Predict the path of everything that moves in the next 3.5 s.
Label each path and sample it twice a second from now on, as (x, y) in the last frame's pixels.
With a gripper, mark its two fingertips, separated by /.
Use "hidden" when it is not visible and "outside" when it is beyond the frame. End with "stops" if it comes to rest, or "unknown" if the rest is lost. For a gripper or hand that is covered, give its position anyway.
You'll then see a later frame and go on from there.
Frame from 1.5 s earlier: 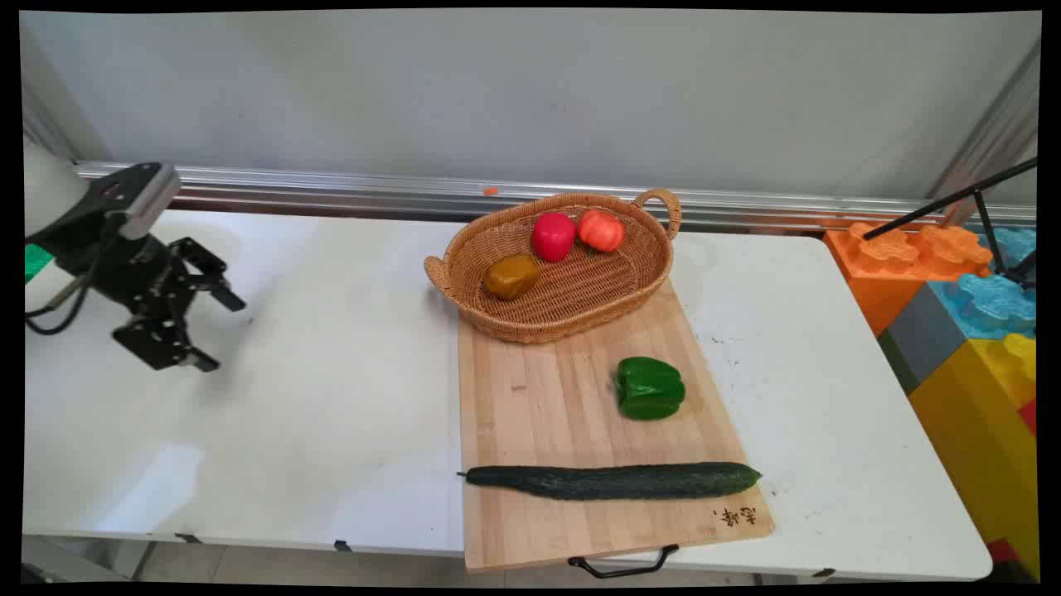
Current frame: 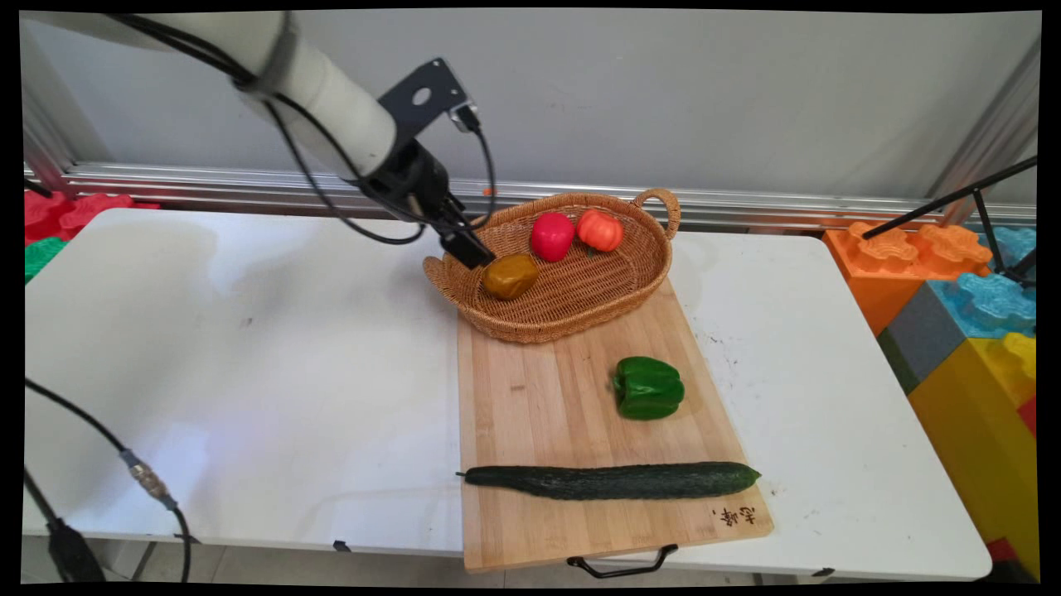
brown kiwi: (511, 275) (511, 275) (511, 275) (511, 274) (519, 254) (540, 223) (565, 248) (570, 301)
black robot gripper: (476, 243)/(486, 265) (496, 254)/(509, 276) (505, 260)/(524, 288) (505, 262)/(523, 289) (515, 242)/(530, 269) (536, 211)/(550, 241) (562, 232)/(572, 268) (569, 283)/(574, 324)

